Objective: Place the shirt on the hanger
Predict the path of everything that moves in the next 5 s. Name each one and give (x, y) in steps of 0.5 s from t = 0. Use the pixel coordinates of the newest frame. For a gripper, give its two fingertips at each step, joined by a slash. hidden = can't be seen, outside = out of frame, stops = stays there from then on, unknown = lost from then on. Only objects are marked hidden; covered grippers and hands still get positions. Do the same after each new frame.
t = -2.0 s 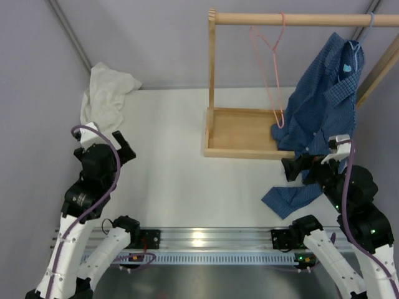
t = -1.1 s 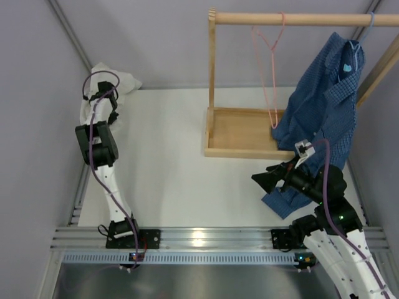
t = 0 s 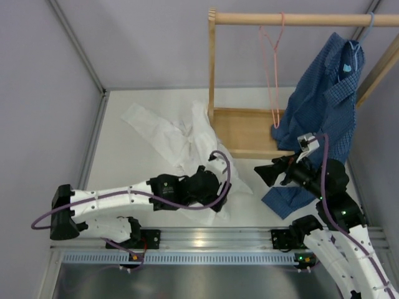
white shirt: (190, 159) (190, 159) (190, 159) (190, 159) (190, 159) (190, 159) (199, 161) (211, 165) stops
pink wire hanger: (272, 70) (273, 67) (268, 60) (281, 76) (275, 58) (277, 74) (277, 70) (271, 70) (265, 58) (255, 52) (266, 69)
robot's left gripper: (210, 188)/(225, 199) (171, 172)/(193, 172) (163, 174)/(185, 171) (174, 174)/(195, 179) (173, 176)/(195, 177) (164, 177)/(186, 177) (164, 174)/(185, 175) (174, 177)/(196, 180) (174, 176)/(196, 178) (172, 176)/(194, 178) (170, 175)/(192, 176)
robot's right gripper: (255, 167)/(272, 160) (236, 170)/(249, 166) (202, 143)/(214, 138) (240, 146)/(240, 146) (226, 143)/(237, 140) (209, 142)/(210, 142) (264, 138)/(264, 138) (260, 153)/(275, 149) (228, 150)/(243, 144) (227, 134)/(234, 132) (239, 138)/(240, 138)

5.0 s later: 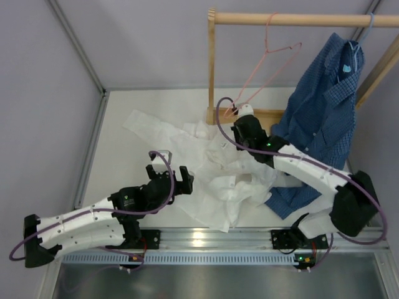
white shirt: (212, 166) (215, 167) (217, 168) (217, 168) (217, 168) (216, 168) (212, 173) stops
pink wire hanger: (266, 69) (270, 69) (264, 65) (256, 66) (257, 63) (263, 71) (267, 65) (265, 70) (264, 70) (261, 69) (261, 67)
robot's left gripper: (170, 175)/(192, 176) (191, 152)/(212, 156) (213, 157)/(228, 163) (226, 148)/(238, 155) (232, 150)/(232, 150) (209, 149)/(209, 149) (198, 172)/(198, 172) (199, 175)/(199, 175) (197, 173)/(197, 173) (183, 152)/(199, 159) (200, 154)/(210, 161)
robot's right gripper: (239, 138)/(239, 138) (258, 147)/(258, 147) (266, 154)/(266, 154) (265, 158)/(265, 157) (267, 159)/(267, 159) (260, 157)/(261, 157) (256, 173)/(264, 168) (224, 175)/(233, 162) (214, 165)/(215, 164) (233, 145)/(233, 145) (242, 149)/(242, 149)

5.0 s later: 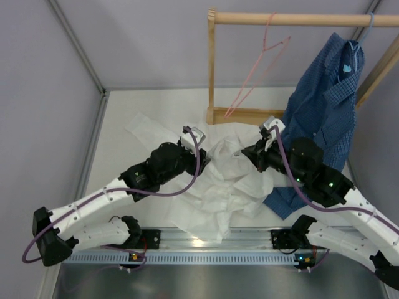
robot's left gripper: (200, 152)/(210, 159) (218, 159)/(221, 163) (221, 160)/(221, 160) (209, 153)/(209, 153) (207, 165)/(207, 165) (207, 167)/(207, 167) (212, 178)/(212, 178) (199, 157)/(219, 169) (207, 158)/(226, 170) (213, 156)/(233, 163) (220, 162)/(220, 162)
robot's right gripper: (242, 150)/(243, 149) (242, 153)/(242, 152) (243, 153)/(244, 152) (249, 146)/(250, 145) (248, 145)/(248, 144) (242, 147)/(243, 147) (242, 139)/(242, 139) (246, 142)/(247, 142) (244, 140)/(245, 140) (245, 136)/(246, 135) (247, 137)/(247, 136)

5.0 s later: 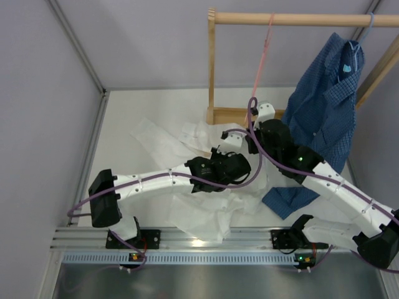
pink wire hanger: (260, 67) (262, 68) (265, 70) (269, 70) (270, 69) (269, 69) (274, 65) (273, 77) (249, 154) (249, 162) (250, 163)
robot's left gripper: (219, 161)/(219, 161) (206, 157)/(206, 157) (207, 165)/(207, 165) (205, 170)/(205, 170) (204, 171)/(204, 171) (203, 169)/(203, 169) (202, 168)/(202, 168) (199, 161)/(199, 161) (195, 145)/(195, 145) stops
robot's right gripper: (247, 137)/(247, 136) (244, 134)/(268, 128) (247, 87)/(265, 86) (269, 92)/(275, 91) (271, 93)/(275, 93) (272, 95)/(273, 95) (277, 87)/(278, 87) (284, 95)/(285, 95) (263, 176)/(263, 175) (263, 183)/(264, 182) (263, 183)/(263, 183)

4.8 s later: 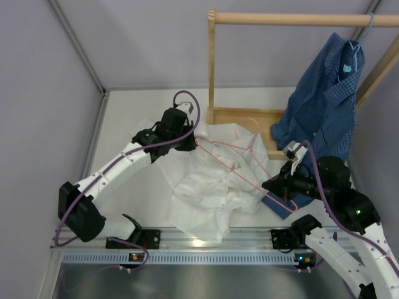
white shirt: (209, 174) (208, 173) (209, 173) (208, 175) (204, 172) (199, 169) (202, 173) (202, 175) (201, 176) (200, 177) (197, 178)
pink wire hanger: (249, 163) (253, 163) (246, 163) (232, 162) (236, 158) (239, 154) (242, 158) (239, 167) (237, 170) (233, 172) (227, 175)
robot's left gripper: (197, 145)/(197, 145) (195, 140)/(195, 140) (216, 151)/(216, 151) (221, 162)/(221, 162) (219, 156)/(219, 156) (228, 143)/(245, 167) (200, 104)/(218, 125) (234, 134)/(234, 160) (233, 150)/(232, 169) (235, 162)/(232, 173) (231, 168)/(231, 169)
robot's right gripper: (262, 184)/(262, 183) (266, 181)/(267, 181) (256, 183)/(256, 183) (239, 175)/(239, 175) (237, 172)/(237, 172) (236, 164)/(236, 163) (241, 168)/(241, 168) (241, 182)/(241, 181) (241, 185)/(241, 184) (240, 186)/(240, 186) (241, 190)/(240, 179)

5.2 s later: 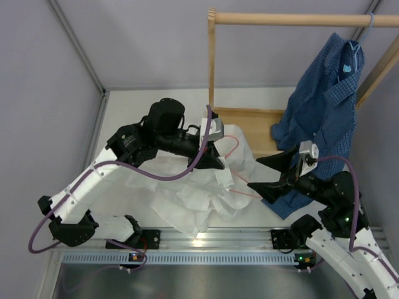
white shirt: (195, 179) (190, 181) (189, 181) (188, 181) (189, 181) (192, 176) (195, 169) (199, 176) (205, 192) (209, 197) (209, 197)
pink wire hanger: (223, 176) (206, 152) (204, 149) (203, 150) (196, 151) (189, 140) (197, 127) (213, 146) (223, 179) (227, 190) (227, 189)
robot's left gripper: (224, 165)/(224, 166) (212, 142)/(212, 143) (209, 140)/(209, 141) (209, 142)/(209, 142) (199, 147)/(199, 147) (185, 134)/(185, 134) (196, 108)/(196, 108) (216, 138)/(217, 138) (235, 172)/(235, 172) (236, 179)/(236, 179) (230, 160)/(232, 184)
robot's right gripper: (248, 182)/(256, 159) (243, 185)/(249, 182) (237, 175)/(240, 175) (234, 172)/(235, 172) (245, 153)/(245, 153) (252, 126)/(252, 126) (230, 166)/(230, 166) (274, 174)/(278, 169) (243, 168)/(247, 157) (231, 161)/(231, 157) (230, 158)/(230, 157)

